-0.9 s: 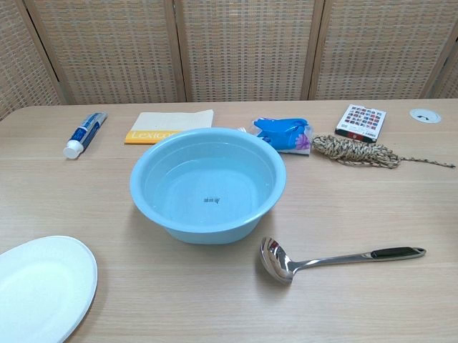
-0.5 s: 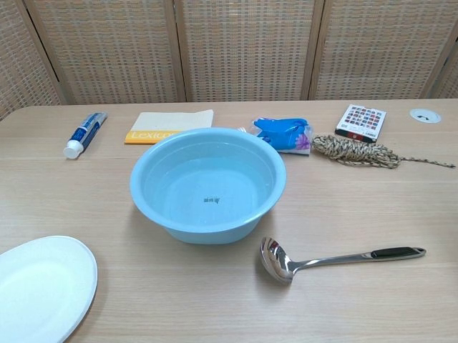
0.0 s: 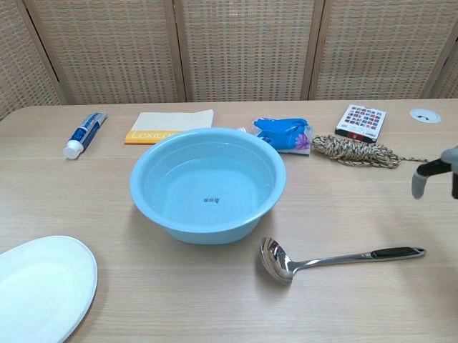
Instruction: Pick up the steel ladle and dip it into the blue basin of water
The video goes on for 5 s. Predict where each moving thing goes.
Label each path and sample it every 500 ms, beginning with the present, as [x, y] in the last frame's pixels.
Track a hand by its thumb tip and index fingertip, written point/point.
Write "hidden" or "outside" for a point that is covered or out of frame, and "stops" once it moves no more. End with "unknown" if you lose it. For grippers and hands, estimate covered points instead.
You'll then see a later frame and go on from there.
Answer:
steel ladle with black handle: [333, 261] [333, 261] [333, 261] [333, 261] [333, 261] [334, 262] [337, 269] [344, 279] [340, 252] [326, 205] [276, 156]
grey five-fingered robot hand: [457, 225]/[417, 197] [396, 249]/[384, 228] [379, 256]/[370, 240] [381, 261]/[374, 246] [384, 262]/[377, 251] [385, 260]/[379, 249] [396, 257]/[388, 245] [409, 252]/[398, 239] [412, 227]/[400, 214] [397, 172]/[385, 161] [337, 128]/[328, 119]

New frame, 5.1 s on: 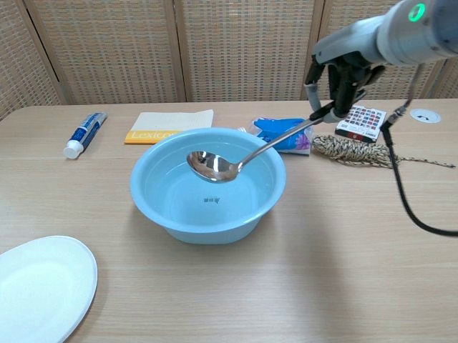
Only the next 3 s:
steel ladle with black handle: [266, 146] [241, 138] [235, 141] [225, 168] [221, 182] [222, 189] [224, 177]
grey five-fingered robot hand: [325, 119]/[316, 110] [289, 113]/[283, 105] [280, 109]/[273, 101] [261, 130]/[254, 123] [261, 149]/[254, 140] [267, 160]/[259, 150] [269, 150]/[263, 142]

